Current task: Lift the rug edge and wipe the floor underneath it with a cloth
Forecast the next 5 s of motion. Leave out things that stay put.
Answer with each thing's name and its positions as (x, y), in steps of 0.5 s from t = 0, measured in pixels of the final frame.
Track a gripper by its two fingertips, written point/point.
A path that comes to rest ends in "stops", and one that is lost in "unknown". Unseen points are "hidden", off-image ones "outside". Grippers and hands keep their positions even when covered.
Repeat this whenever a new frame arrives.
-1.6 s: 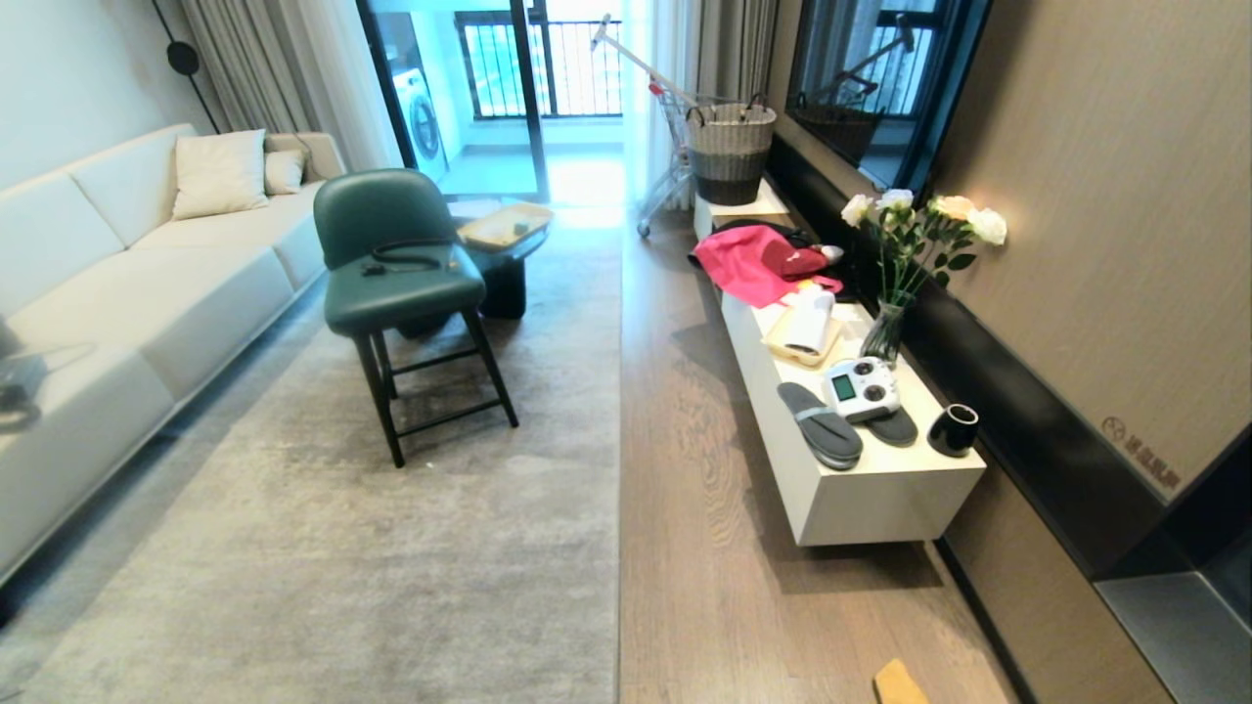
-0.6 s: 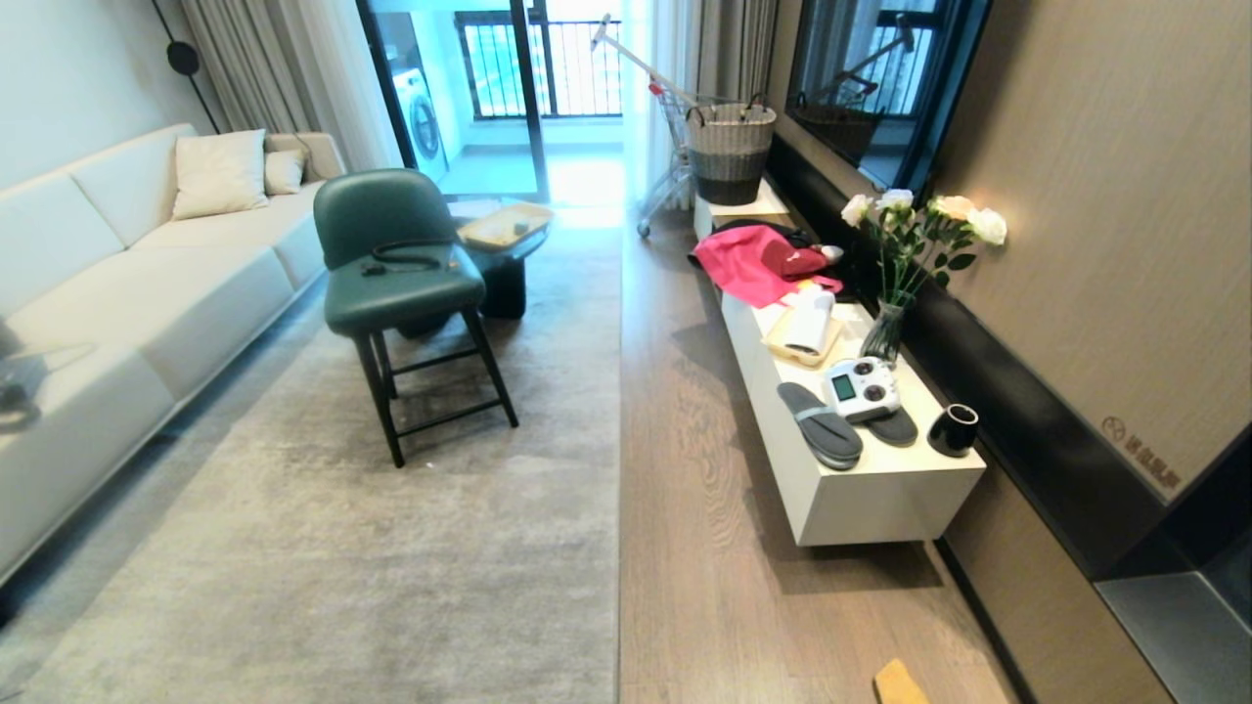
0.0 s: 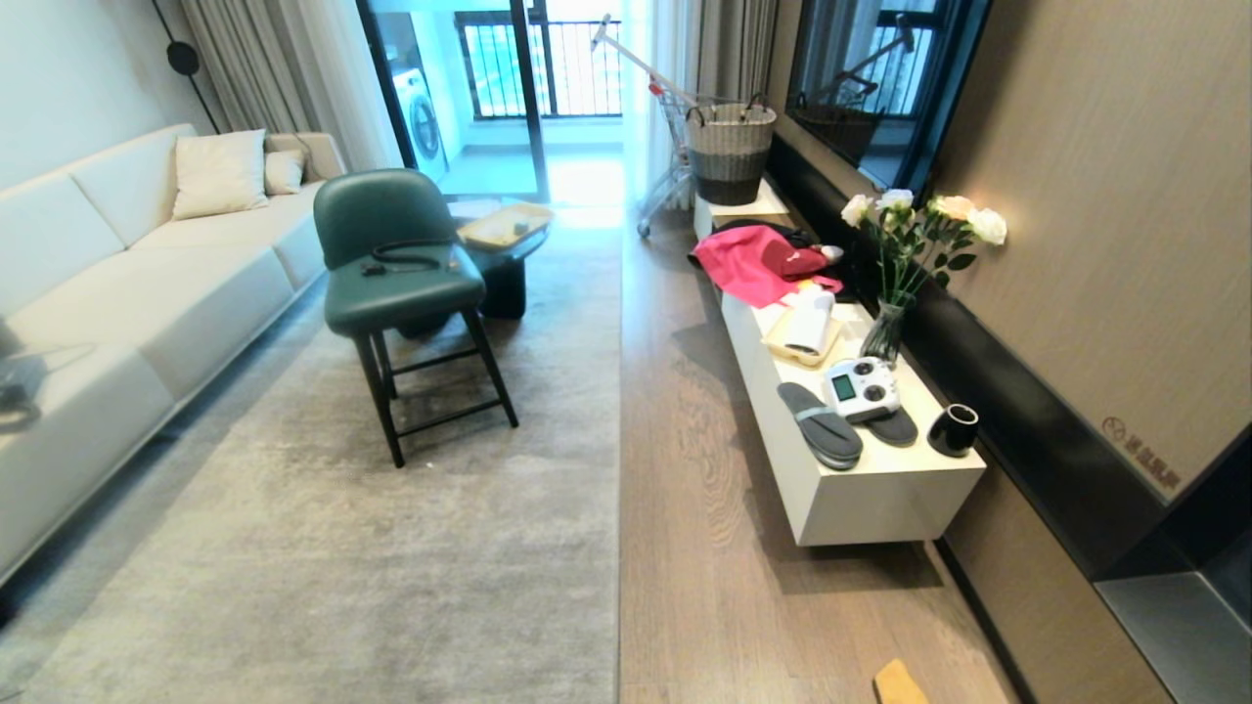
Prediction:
orange and dark gray cloth: (904, 692) (907, 690) (910, 688) (916, 682) (929, 670) (942, 661) (950, 654) stops

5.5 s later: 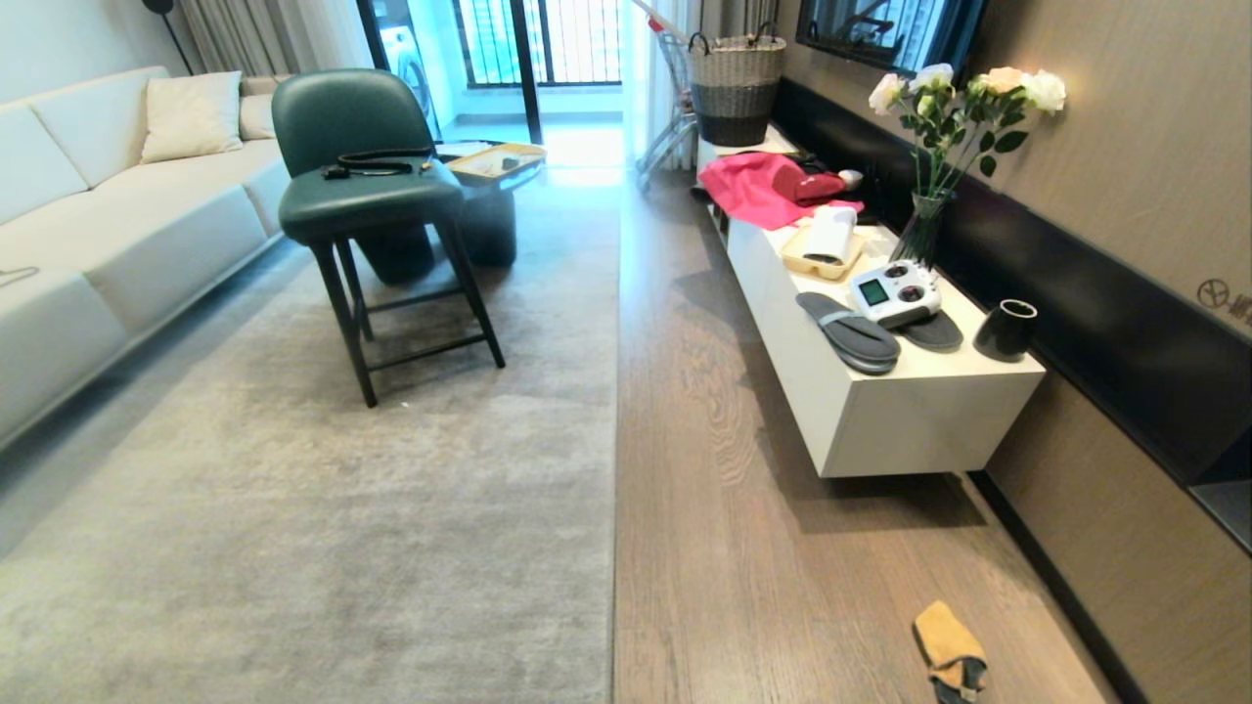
orange and dark gray cloth: (951, 653) (951, 653) (951, 653) (953, 627) (956, 601) (959, 575) (969, 549) (979, 523) (992, 498) (1008, 474) (1028, 451)

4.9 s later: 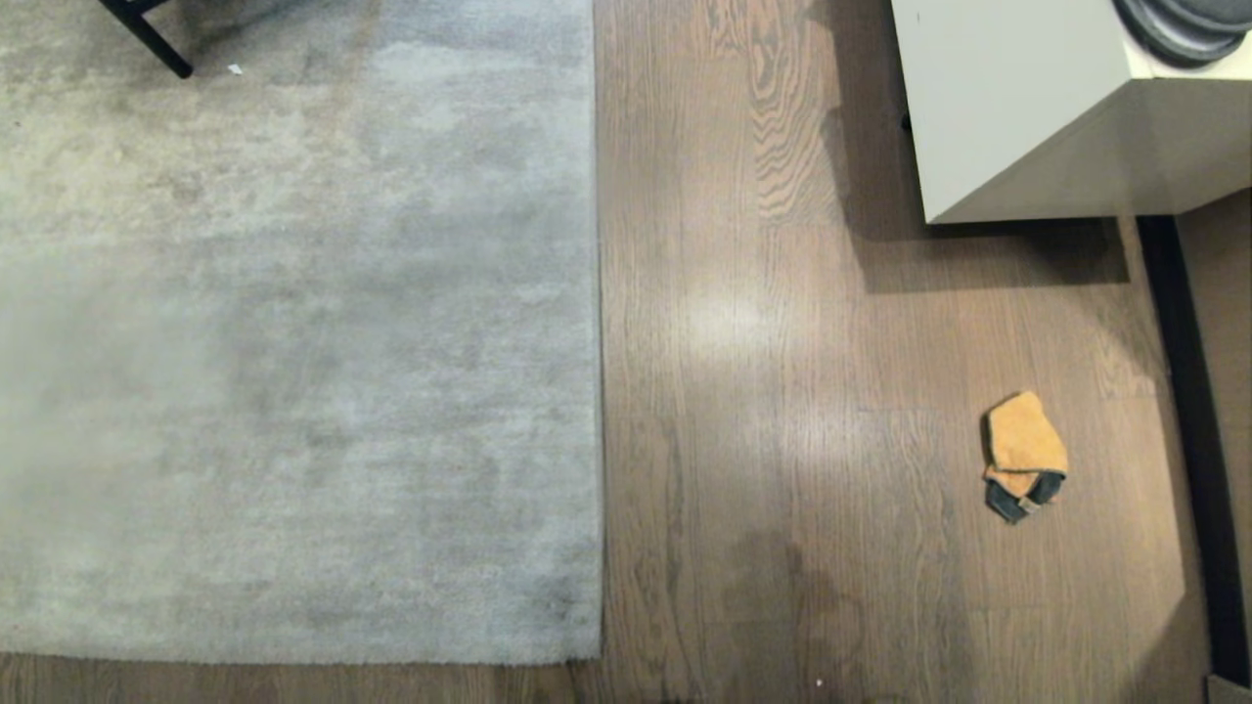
orange and dark gray cloth: (1025, 454) (1049, 430) (1069, 416) (1078, 411) (1095, 400) (1127, 381) (1150, 372) stops

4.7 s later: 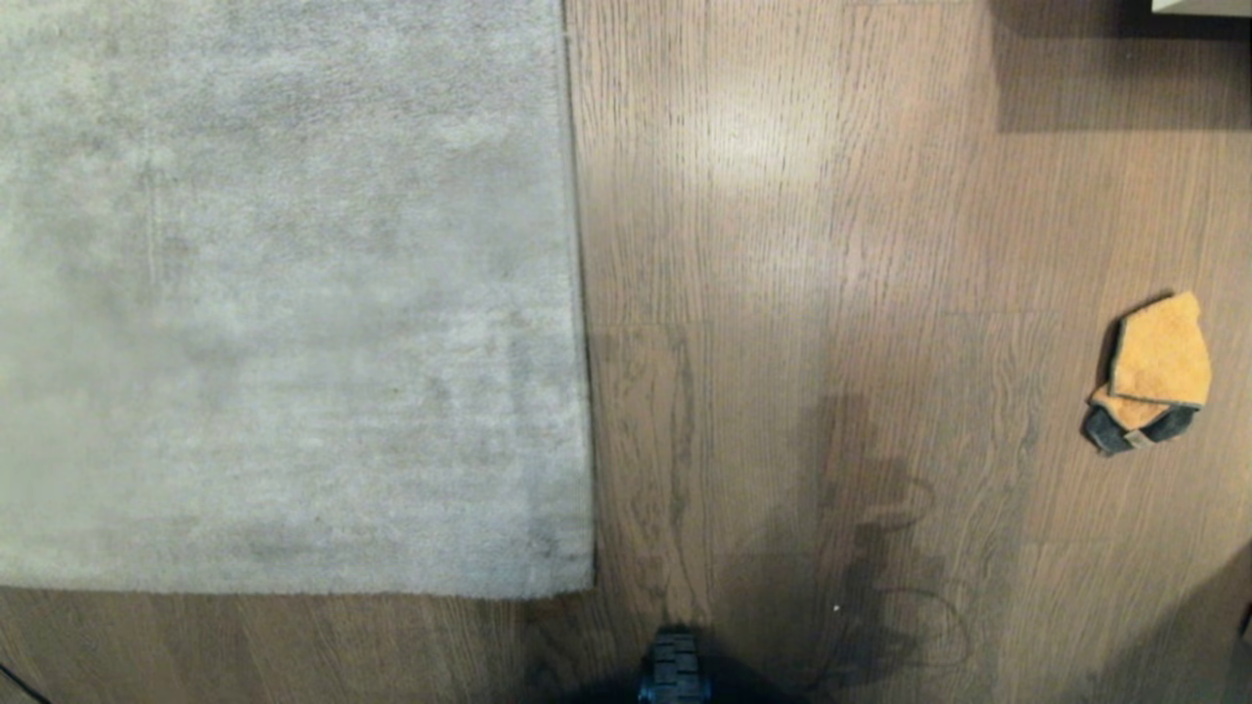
orange and dark gray cloth: (1150, 372) (1150, 372) (1150, 372) (1150, 372) (1150, 372) (1150, 372) (1131, 369) (1107, 366) stops

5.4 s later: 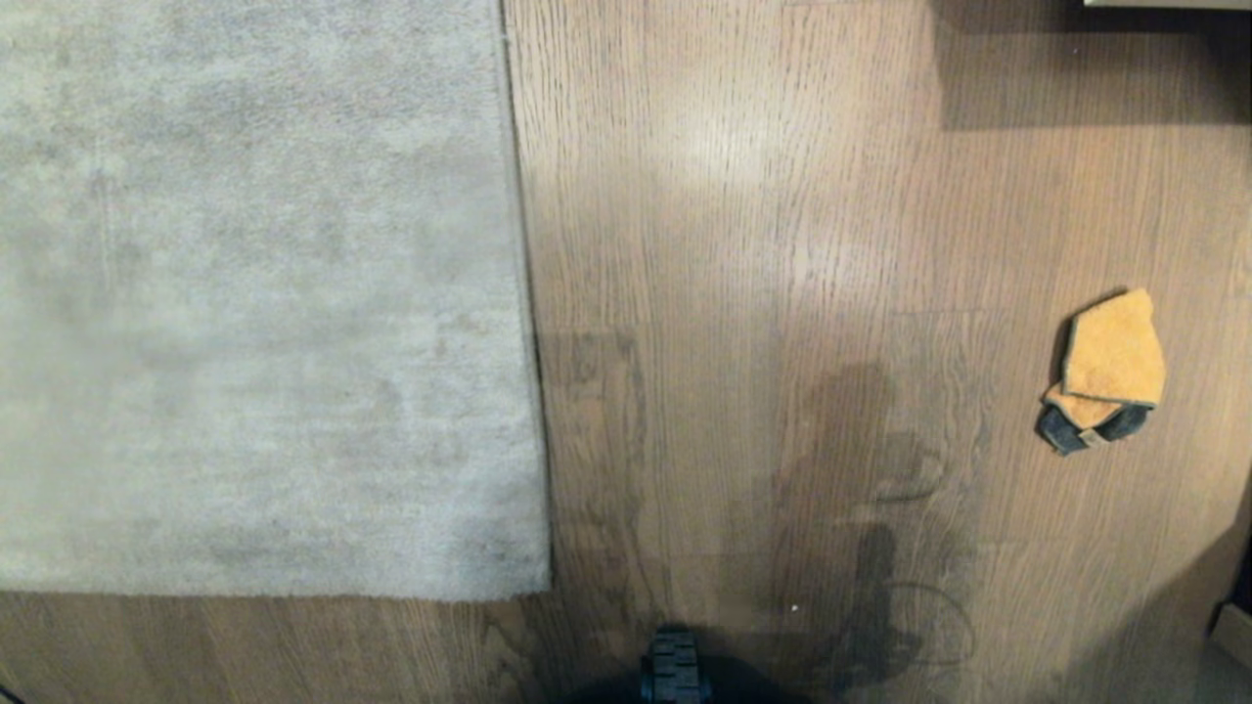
orange and dark gray cloth: (1105, 370) (1105, 370) (1105, 370) (1105, 370) (1105, 369) (1099, 367) (1088, 364) (1079, 358) stops
robot's right gripper: outside (1244, 576)/(1247, 576) (1187, 509)/outside (1178, 457)/outside (1181, 418)/outside (1149, 394)/outside (1123, 391)/(1228, 410) (1129, 383)/(1234, 402) (1129, 392)/(1236, 410) (1067, 390)/(1162, 403) (1049, 384)/(1138, 395)

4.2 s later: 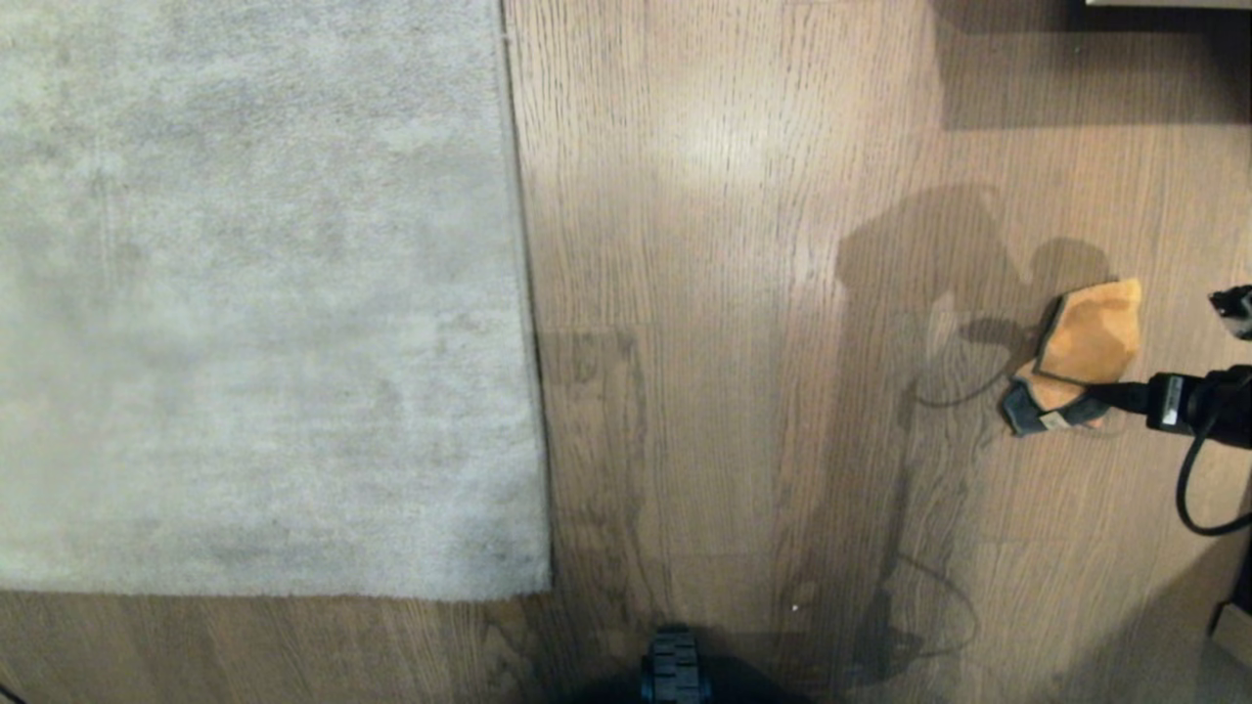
orange and dark gray cloth: (1076, 356) (1075, 356) (1074, 356) (1089, 344) (1109, 330) (1131, 319) (1172, 305) (1201, 316) (1226, 352) (1229, 428) (1220, 566)
robot's right gripper: (1104, 395)/(1206, 412) (1055, 389)/(1146, 401) (1047, 380)/(1136, 391) (1068, 367)/(1124, 373) (1098, 355)/(1118, 357) (1126, 348)/(1142, 350) (1163, 334)/(1181, 335) (1197, 343)/(1217, 345) outside outside outside

